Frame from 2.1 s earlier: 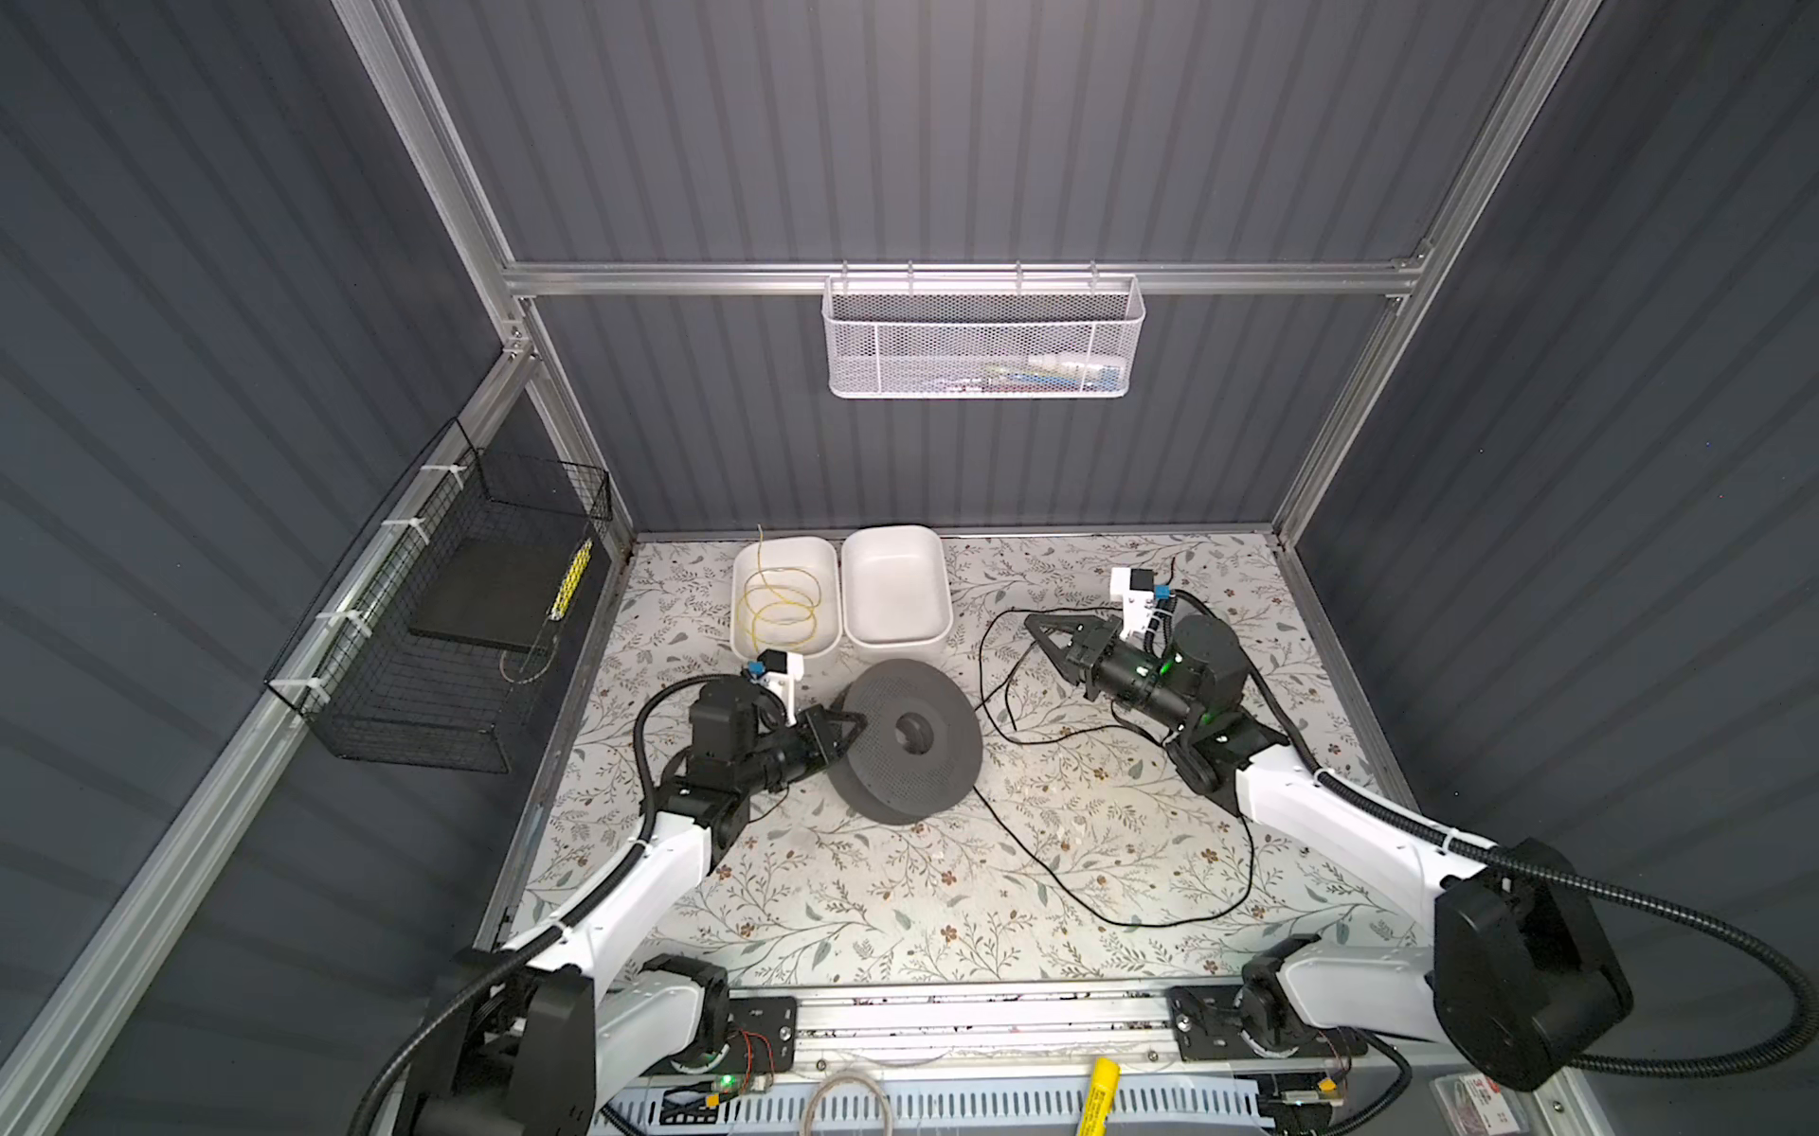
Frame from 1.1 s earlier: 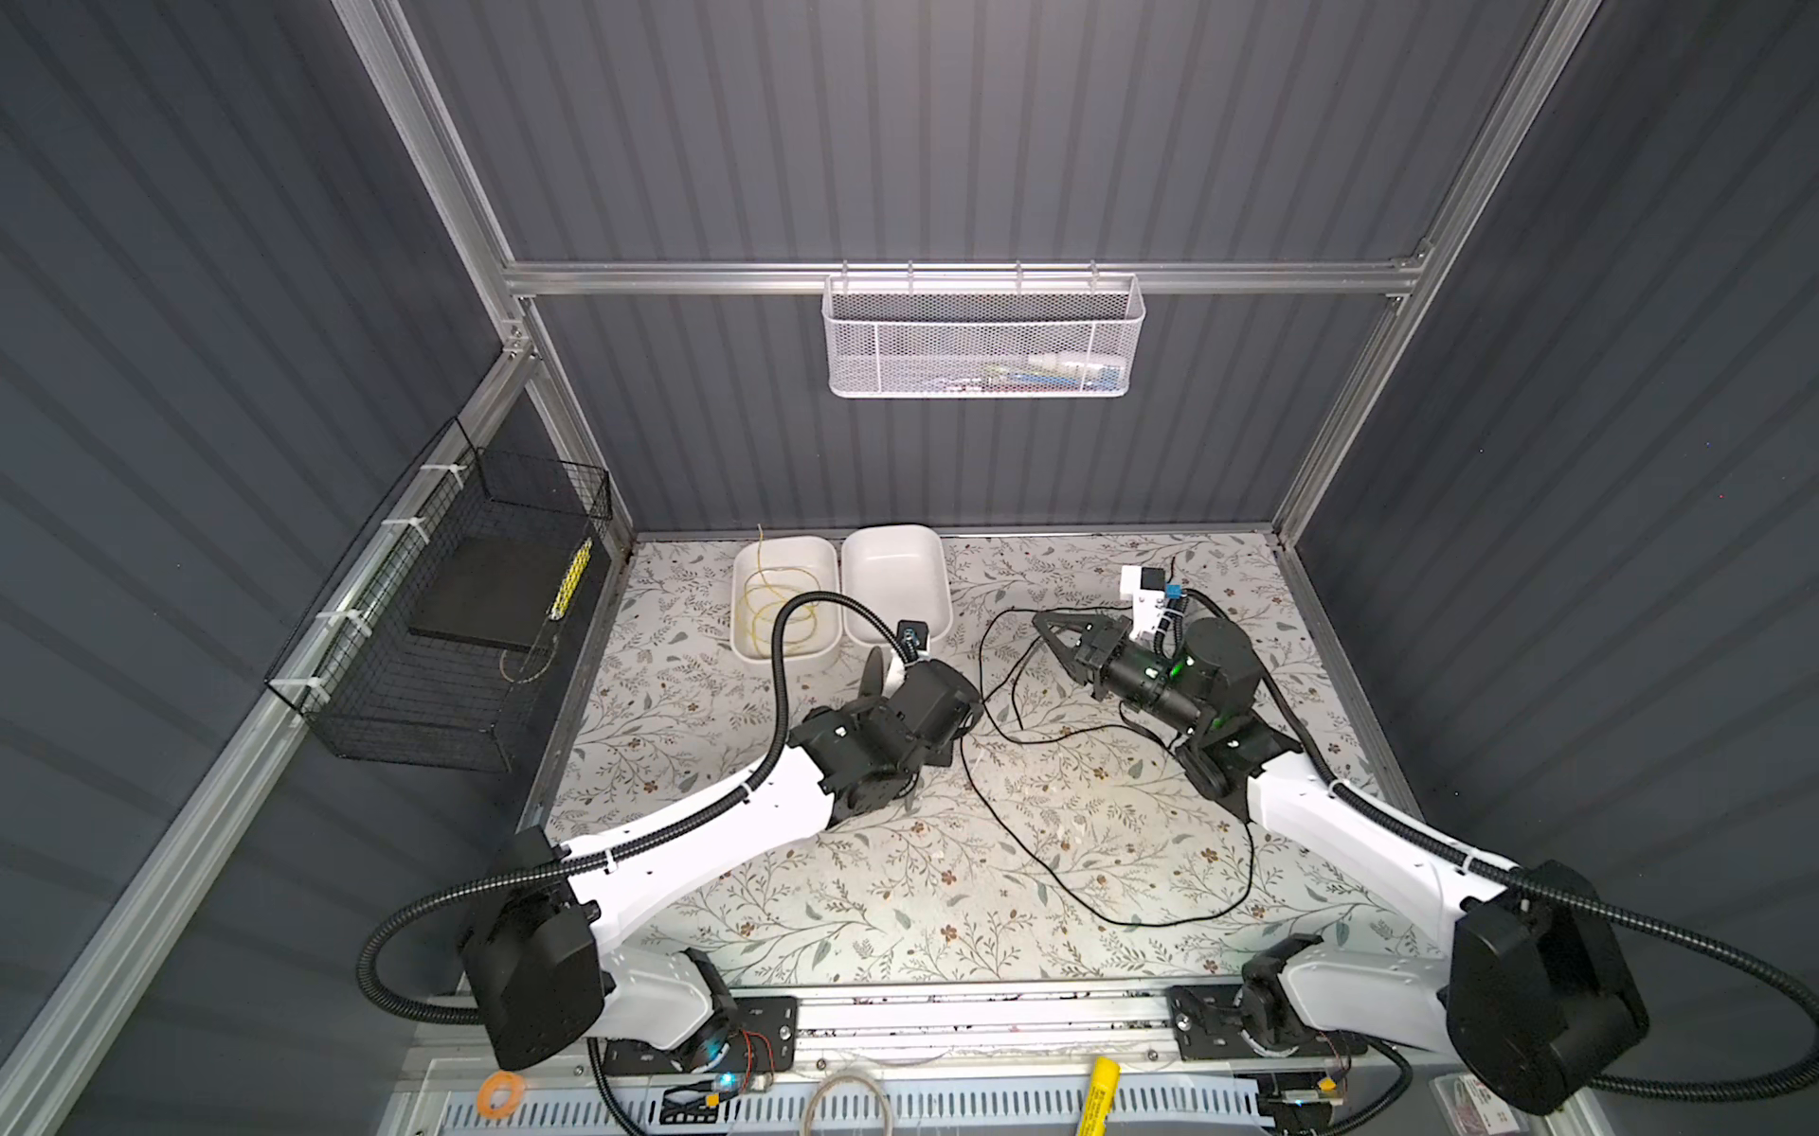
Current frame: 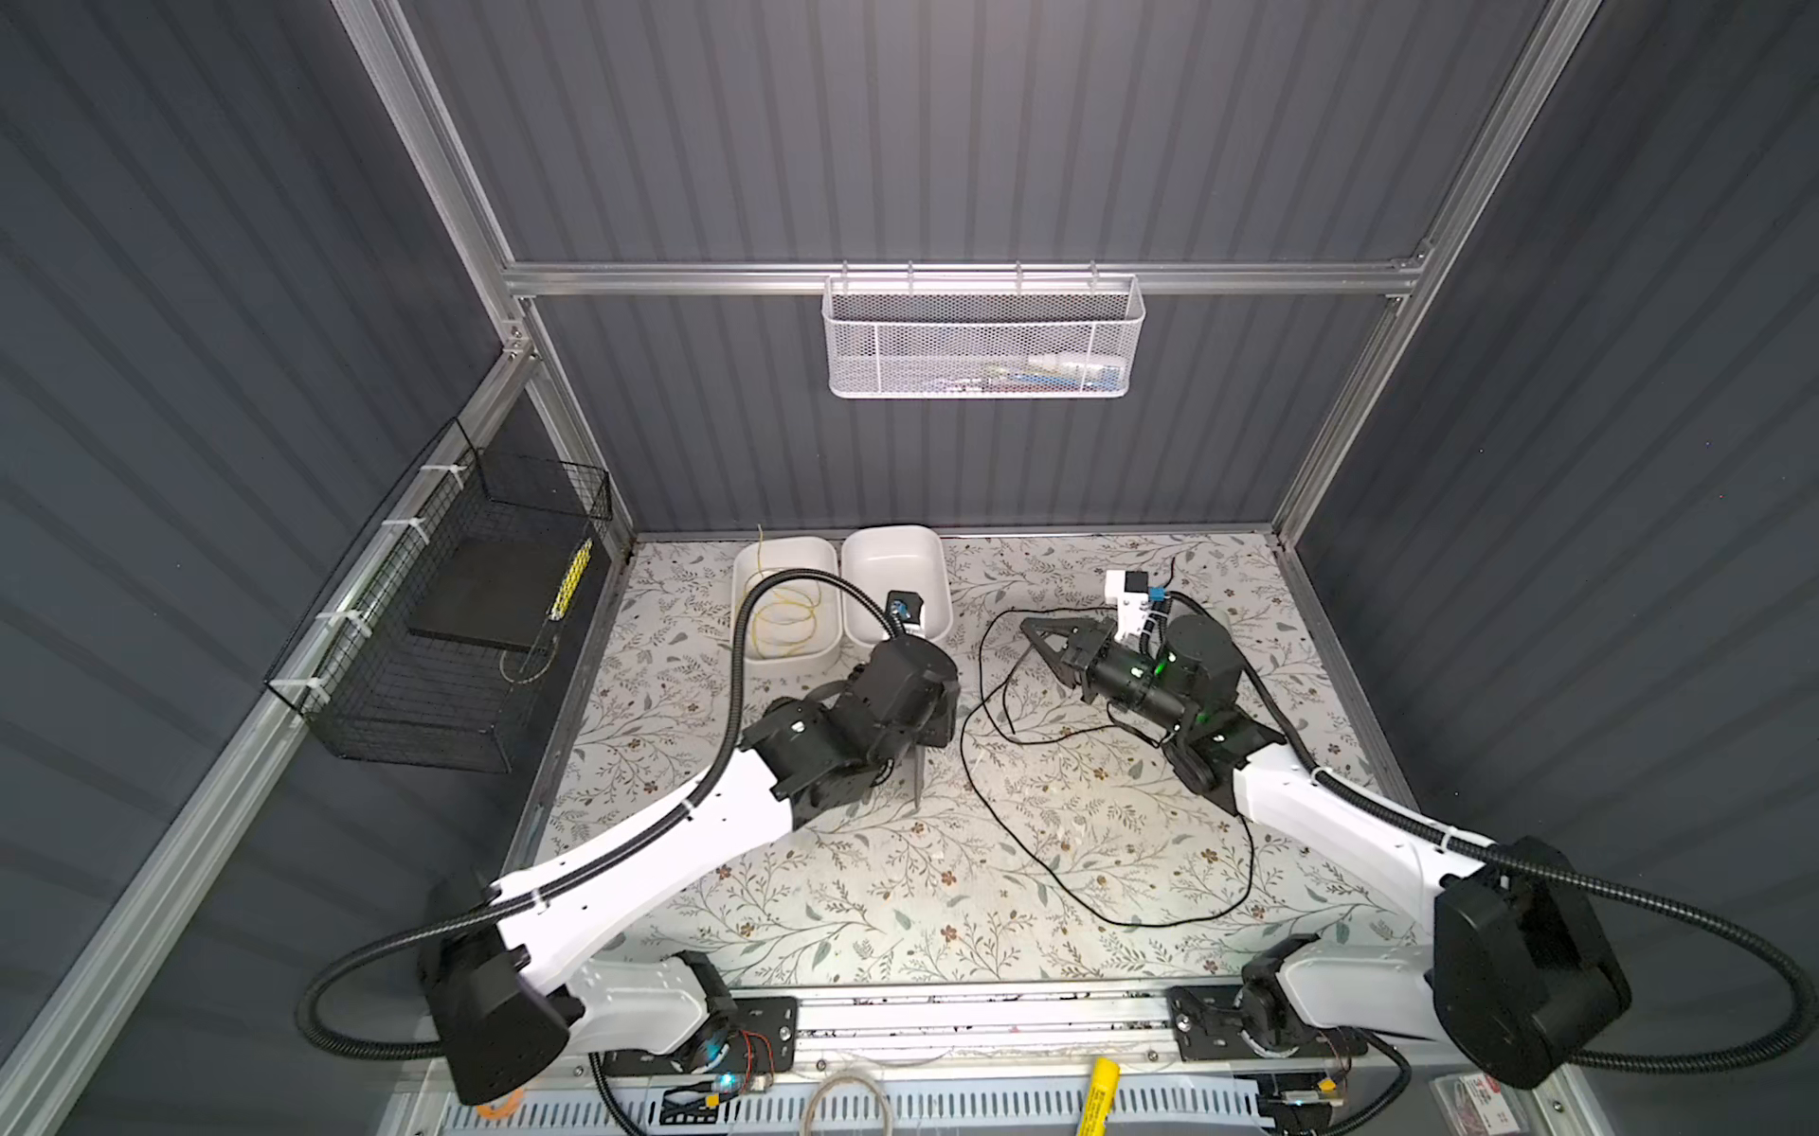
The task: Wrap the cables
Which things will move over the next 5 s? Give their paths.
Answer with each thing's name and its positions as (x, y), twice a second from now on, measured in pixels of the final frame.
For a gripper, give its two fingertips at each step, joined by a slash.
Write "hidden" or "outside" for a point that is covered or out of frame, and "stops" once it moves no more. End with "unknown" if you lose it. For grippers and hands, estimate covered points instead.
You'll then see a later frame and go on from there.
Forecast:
gray cable spool: (892, 730) (894, 733) (894, 743) (891, 751) (889, 757) (888, 769) (887, 781) (850, 721) (833, 690) (833, 608) (828, 612)
robot's left gripper: (899, 676)/(949, 683) (827, 721)/(871, 719) (850, 734)/(888, 732) (866, 717)/(893, 714) (864, 713)/(880, 711) (869, 717)/(873, 717) (854, 731)/(858, 731) (818, 674)/(822, 674) (799, 641)/(803, 641) (794, 554)/(799, 554) (795, 563)/(799, 564)
robot's right gripper: (1023, 625)/(1023, 625) (912, 609)/(912, 609) (878, 633)/(878, 633) (874, 635)/(875, 635) (870, 647)/(871, 647) (867, 645)/(867, 645) (877, 647)/(880, 653) (964, 648)/(972, 666) (1068, 676)/(1082, 707) (1052, 707)/(1064, 741) (1046, 677)/(1051, 707)

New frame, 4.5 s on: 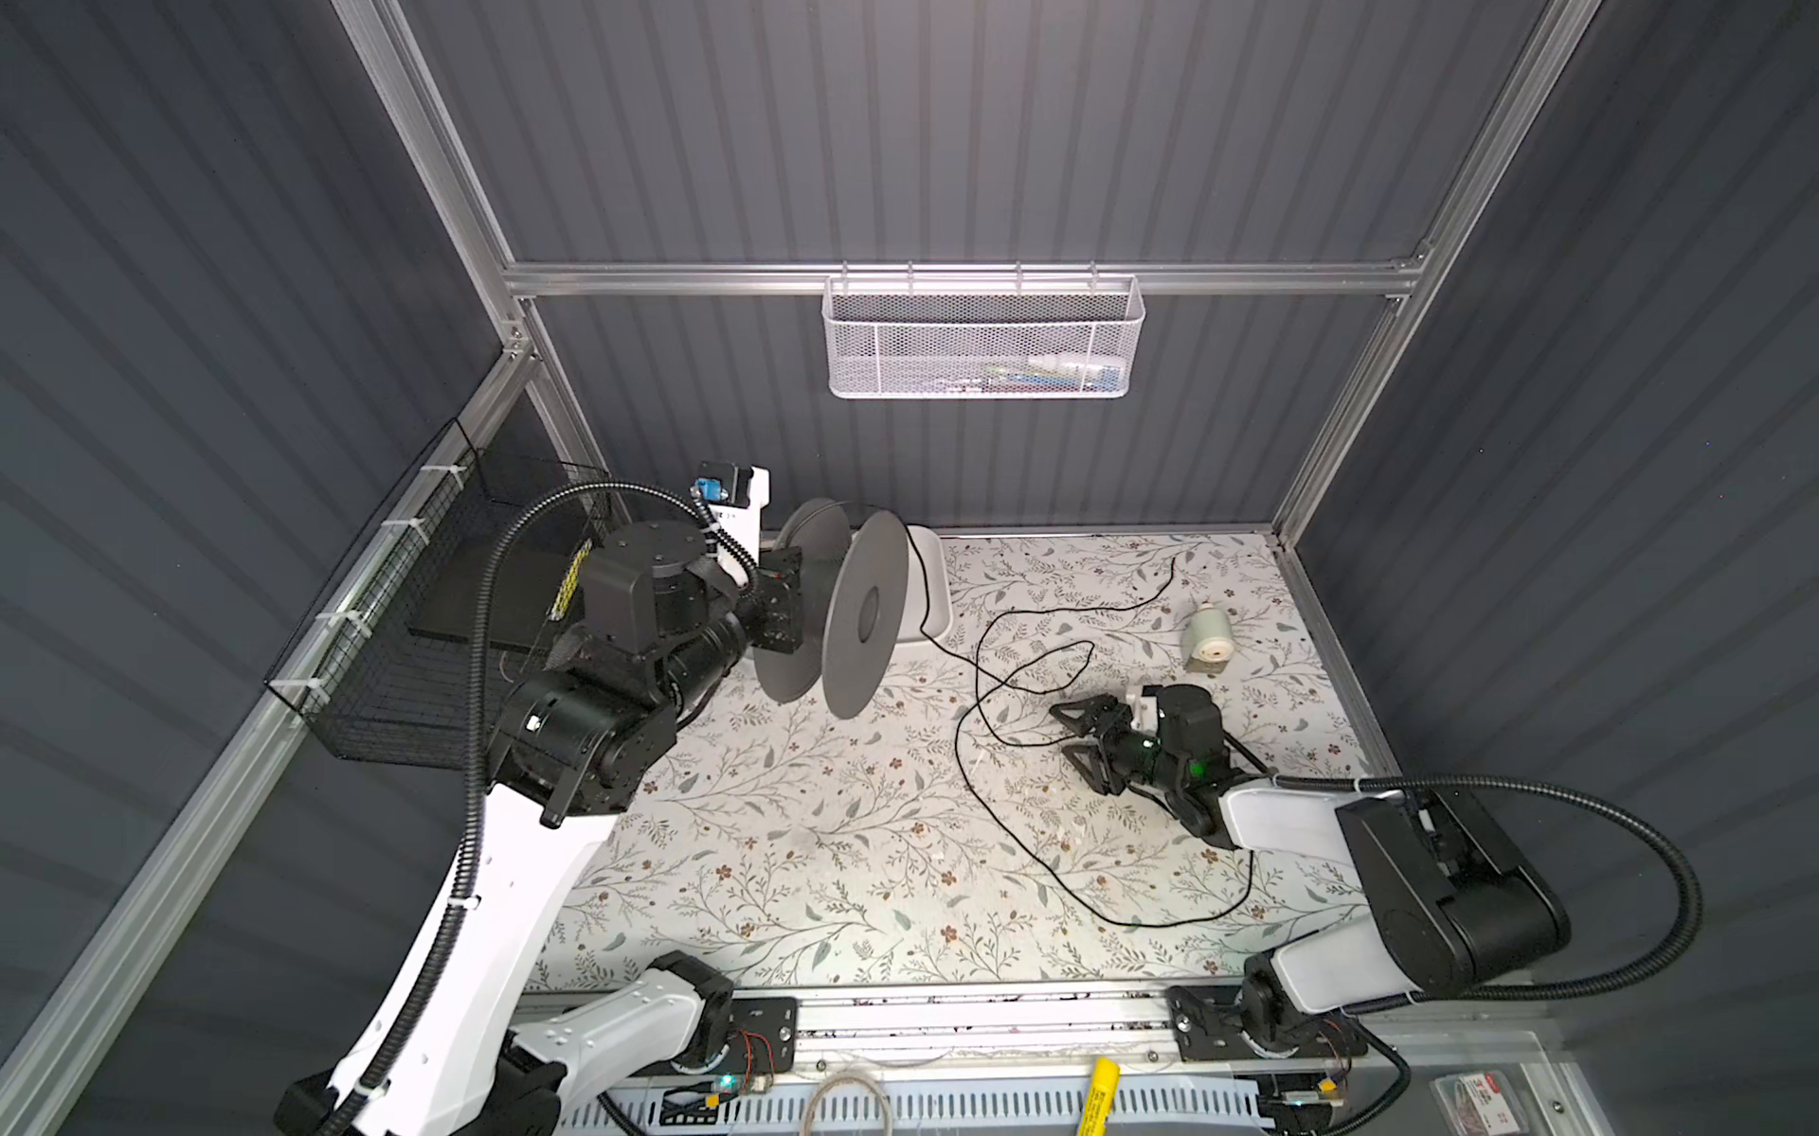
gray cable spool: (833, 608) (828, 612) (824, 616) (824, 616) (815, 614) (800, 639) (784, 671) (780, 688) (830, 562) (864, 474) (914, 537)
robot's left gripper: (794, 554)/(799, 555) (795, 563)/(799, 564) (789, 561)/(793, 562) (788, 561)/(792, 561) (777, 557)/(782, 557) (774, 557)/(779, 558) (757, 581)/(761, 581) (748, 631)/(753, 632) (782, 502)/(786, 503) (812, 435)/(817, 435) (889, 492)/(893, 492)
robot's right gripper: (1052, 707)/(1064, 742) (1046, 677)/(1051, 707) (1073, 677)/(1075, 694) (1075, 638)/(1079, 664) (1066, 621)/(1069, 640) (1061, 604)/(1061, 606) (1085, 540)/(1085, 540) (1103, 516)/(1103, 516) (1061, 630)/(1062, 630) (1043, 651)/(1044, 651) (1021, 571)/(1022, 571)

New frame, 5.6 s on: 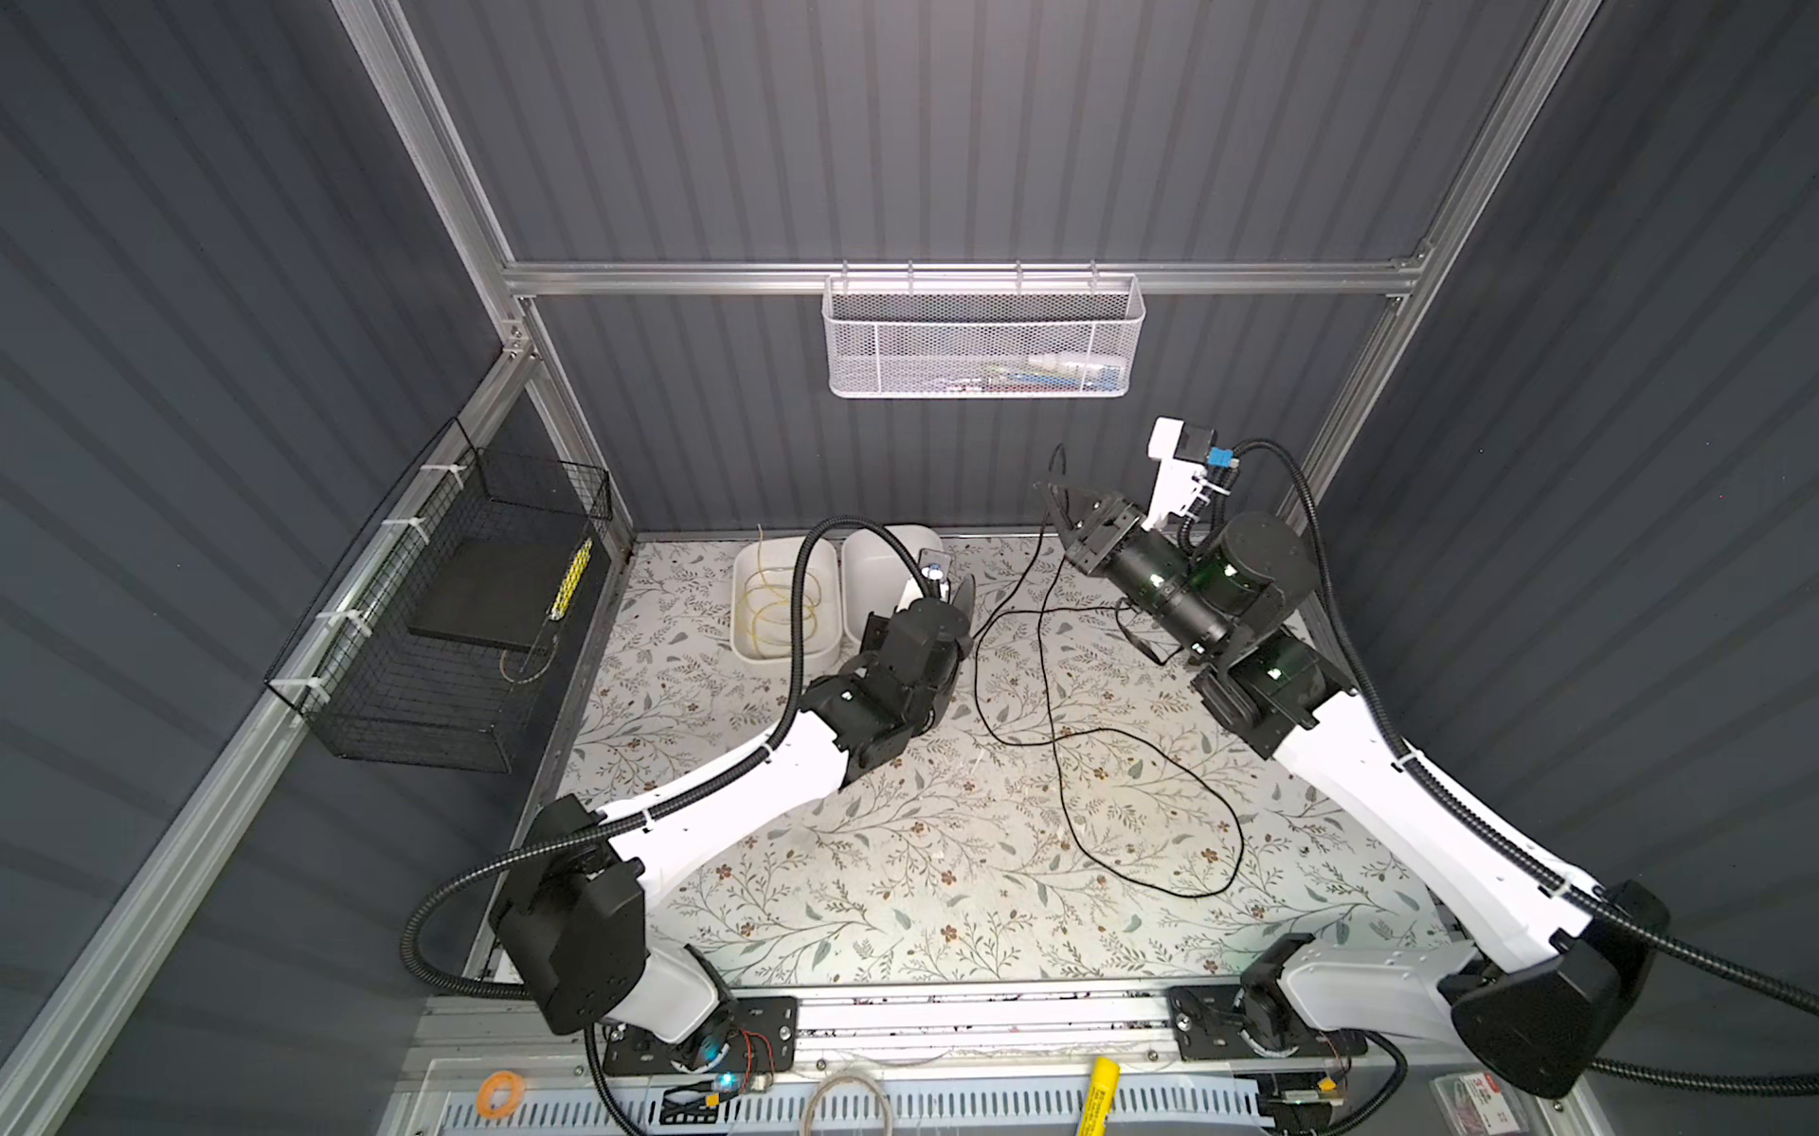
gray cable spool: (921, 639) (907, 692) (878, 709) (841, 731) (817, 757) (819, 753) (883, 649) (917, 539) (891, 505) (876, 571) (856, 634)
black cable: (1086, 696) (1083, 680) (1083, 666) (1094, 643) (1095, 638) (1096, 650) (1090, 669) (1081, 677) (1072, 681) (1087, 671) (1093, 644)
robot's left gripper: (912, 604)/(915, 605) (908, 645)/(911, 646) (878, 657)/(882, 658) (836, 675)/(840, 676) (815, 711)/(819, 713) (826, 707)/(830, 709) (857, 602)/(861, 604) (875, 491)/(880, 491) (850, 463)/(854, 463) (850, 527)/(854, 527) (852, 609)/(855, 610)
robot's right gripper: (1040, 482)/(1040, 482) (1029, 437)/(1030, 440) (1061, 401)/(1063, 405) (1138, 361)/(1138, 361) (1117, 344)/(1117, 344) (1112, 433)/(1112, 433) (1079, 538)/(1079, 538) (1033, 637)/(1033, 637) (1012, 659)/(1012, 659) (1049, 567)/(1049, 567) (1062, 469)/(1063, 469)

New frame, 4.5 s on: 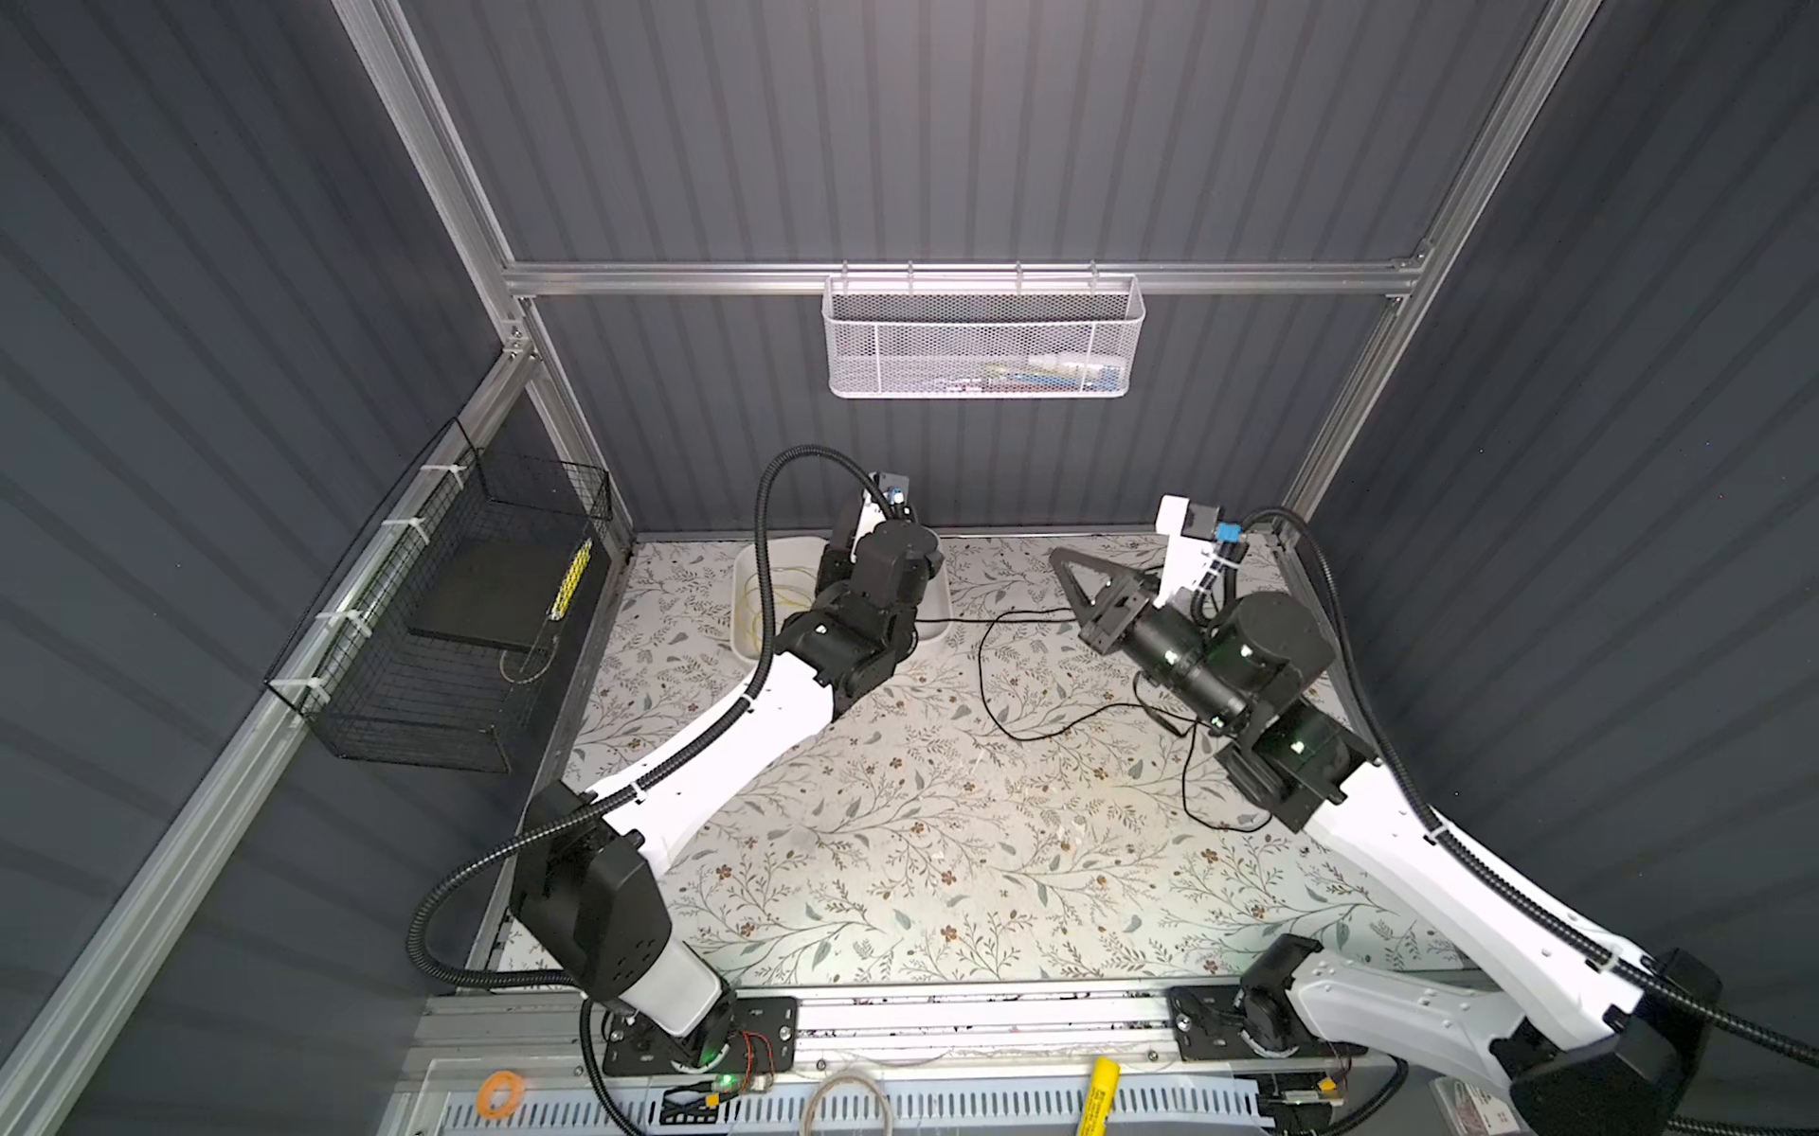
gray cable spool: (875, 577) (854, 639) (820, 683) (768, 695) (744, 703) (745, 716) (775, 732) (810, 698) (858, 665) (858, 534) (842, 511)
black cable: (1088, 670) (1094, 642) (1099, 617) (1103, 606) (1103, 612) (1098, 613) (1098, 614) (1089, 618) (1088, 625) (1060, 639) (1029, 644)
robot's left gripper: (851, 534)/(854, 534) (851, 614)/(854, 615) (807, 662)/(810, 664) (750, 664)/(753, 666) (724, 664)/(727, 665) (755, 663)/(758, 664) (785, 685)/(788, 687) (795, 646)/(799, 649) (836, 600)/(840, 603) (809, 482)/(813, 482) (800, 483)/(804, 482)
robot's right gripper: (1054, 557)/(1054, 557) (1068, 463)/(1069, 464) (1159, 406)/(1160, 409) (1252, 402)/(1252, 406) (1281, 416)/(1281, 416) (1256, 405)/(1256, 405) (1234, 418)/(1234, 418) (1222, 444)/(1222, 444) (1165, 496)/(1165, 496) (1084, 598)/(1084, 598) (975, 621)/(975, 621)

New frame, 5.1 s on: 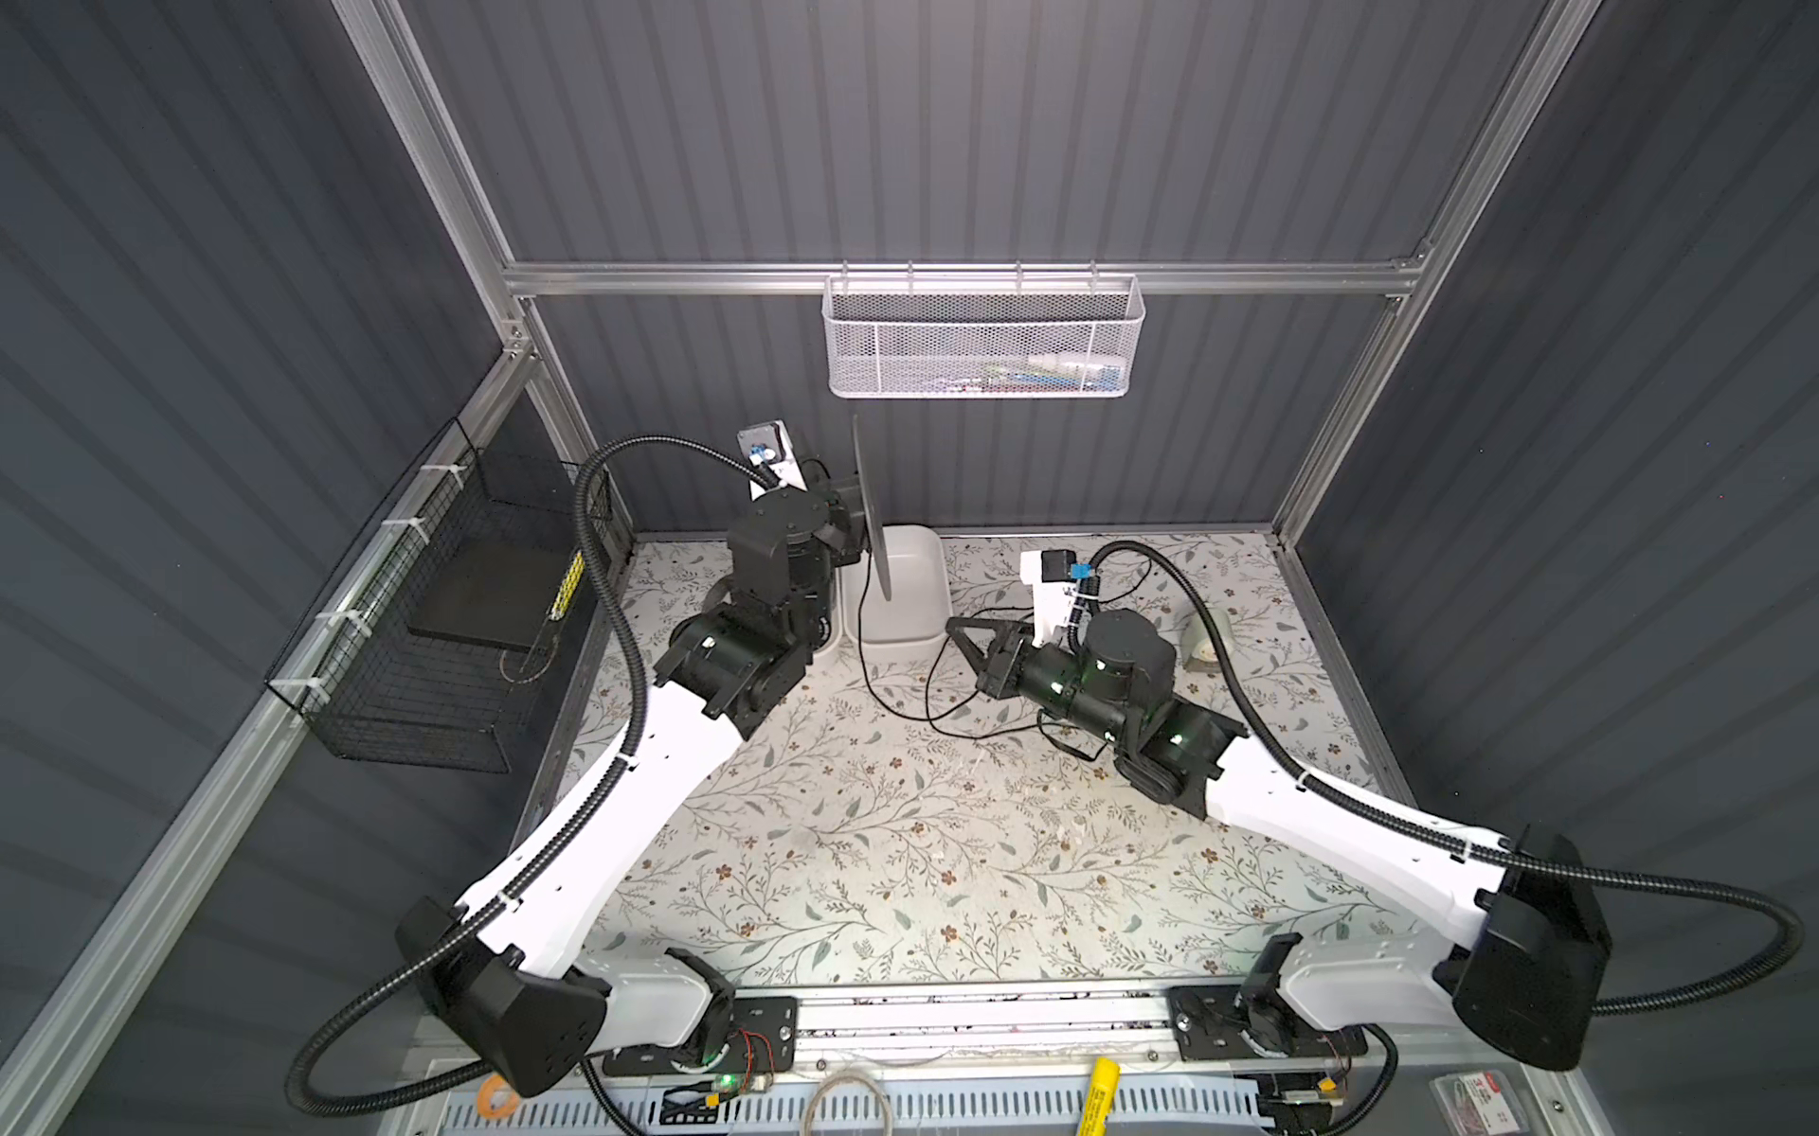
gray cable spool: (838, 511) (836, 616) (845, 698) (807, 736) (750, 738) (731, 733) (762, 753) (824, 712) (884, 635) (884, 624) (884, 613)
black cable: (1023, 645) (1032, 645) (1045, 619) (1066, 595) (1094, 562) (1088, 562) (1086, 585) (1081, 598) (1067, 611) (1050, 625) (1032, 639)
robot's left gripper: (800, 485)/(804, 484) (832, 576)/(836, 576) (843, 649)/(846, 649) (794, 696)/(798, 697) (734, 703)/(738, 704) (712, 690)/(716, 691) (772, 702)/(776, 705) (829, 667)/(832, 670) (856, 537)/(861, 539) (855, 491)/(859, 491) (866, 551)/(869, 551)
robot's right gripper: (952, 621)/(952, 621) (965, 529)/(965, 529) (1034, 460)/(1035, 460) (1138, 409)/(1139, 411) (1222, 344)/(1223, 346) (1234, 349)/(1234, 349) (1172, 373)/(1172, 373) (1130, 435)/(1130, 435) (1041, 530)/(1041, 530) (962, 612)/(962, 612) (964, 555)/(964, 555)

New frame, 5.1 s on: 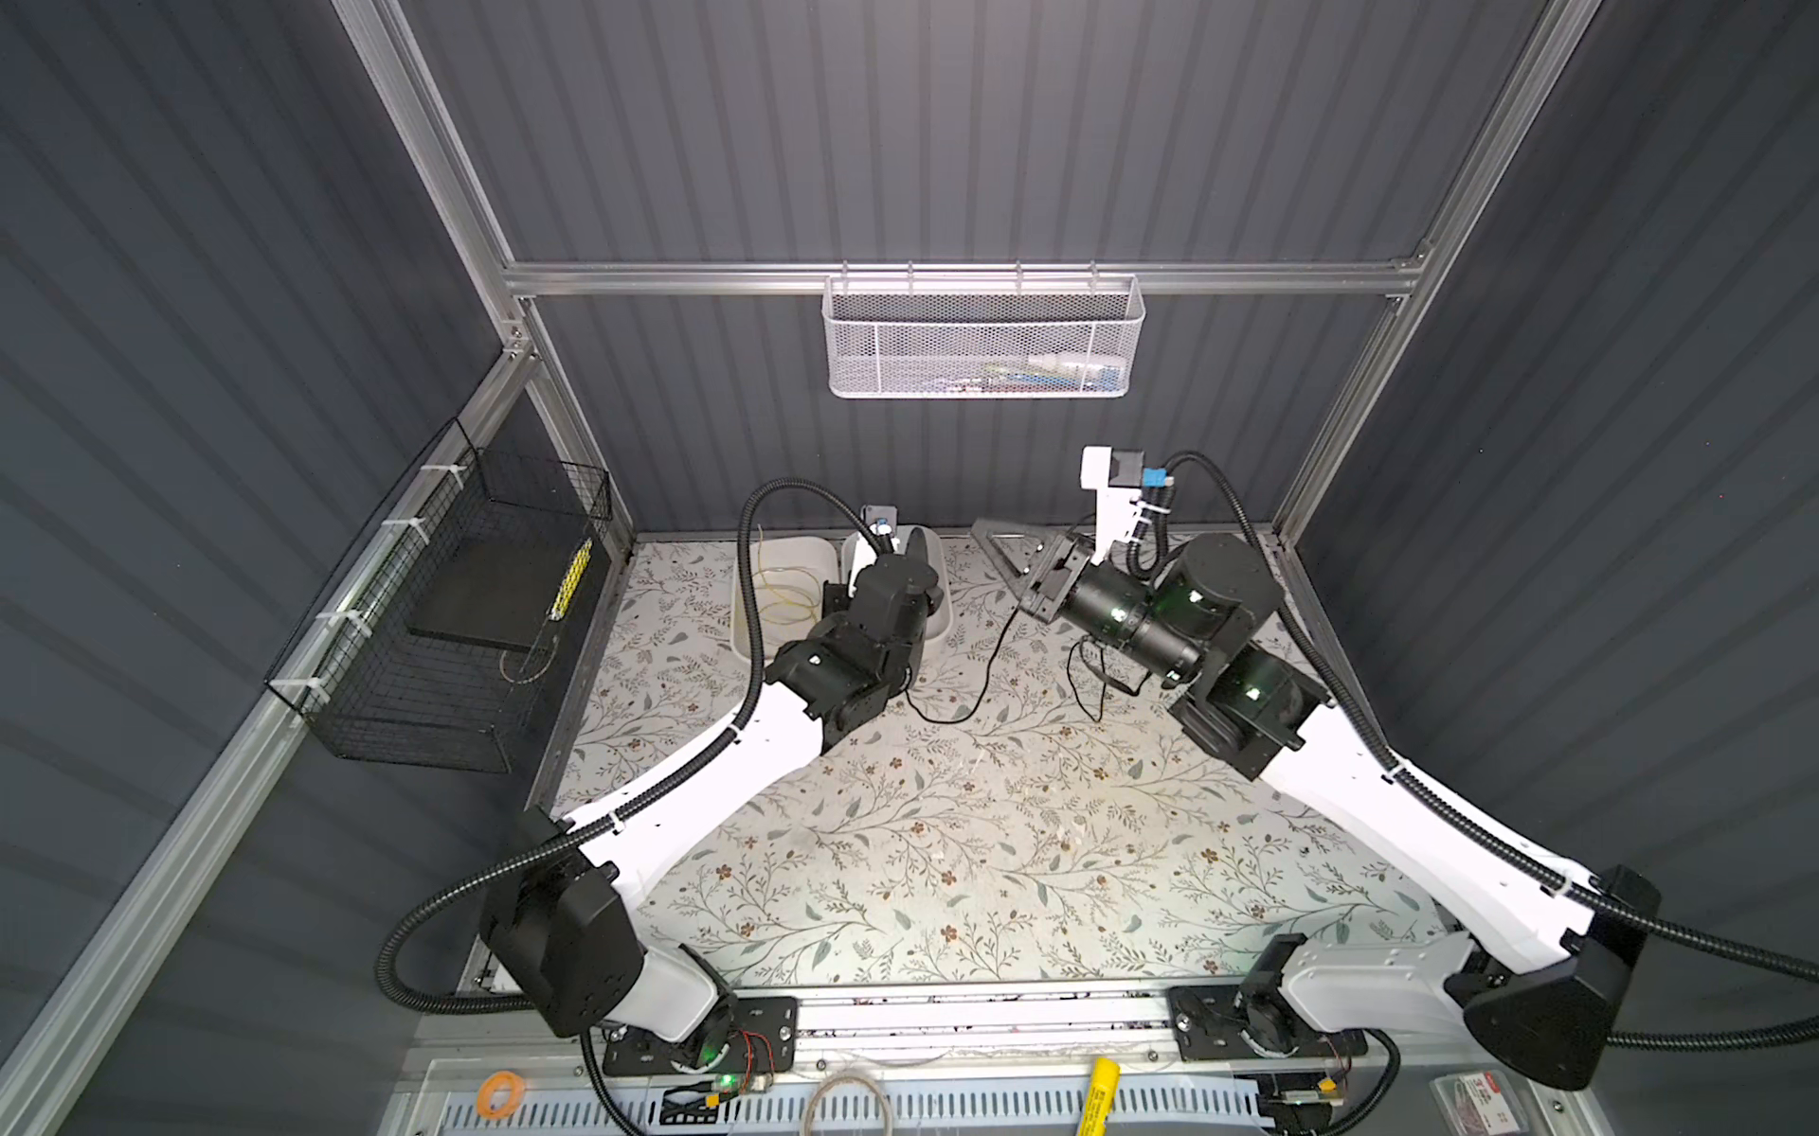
gray cable spool: (884, 611) (865, 689) (842, 724) (819, 748) (796, 772) (844, 733) (873, 622) (828, 501) (776, 497) (795, 590) (819, 673)
black cable: (1029, 642) (1067, 585) (1068, 570) (1060, 565) (1052, 559) (1020, 582) (1015, 594) (989, 615) (952, 636) (966, 607) (981, 619)
robot's left gripper: (867, 568)/(870, 568) (863, 648)/(866, 649) (830, 690)/(833, 691) (793, 705)/(797, 706) (811, 719)/(814, 721) (833, 667)/(836, 670) (831, 558)/(835, 560) (780, 446)/(785, 446) (750, 460)/(754, 460) (784, 544)/(787, 544) (808, 625)/(812, 626)
robot's right gripper: (977, 529)/(977, 529) (1078, 421)/(1078, 421) (1148, 349)/(1150, 352) (1196, 302)/(1197, 303) (1135, 345)/(1135, 345) (1070, 427)/(1070, 427) (1004, 548)/(1004, 548) (965, 621)/(965, 621) (931, 609)/(931, 609) (918, 500)/(918, 500) (957, 456)/(957, 456)

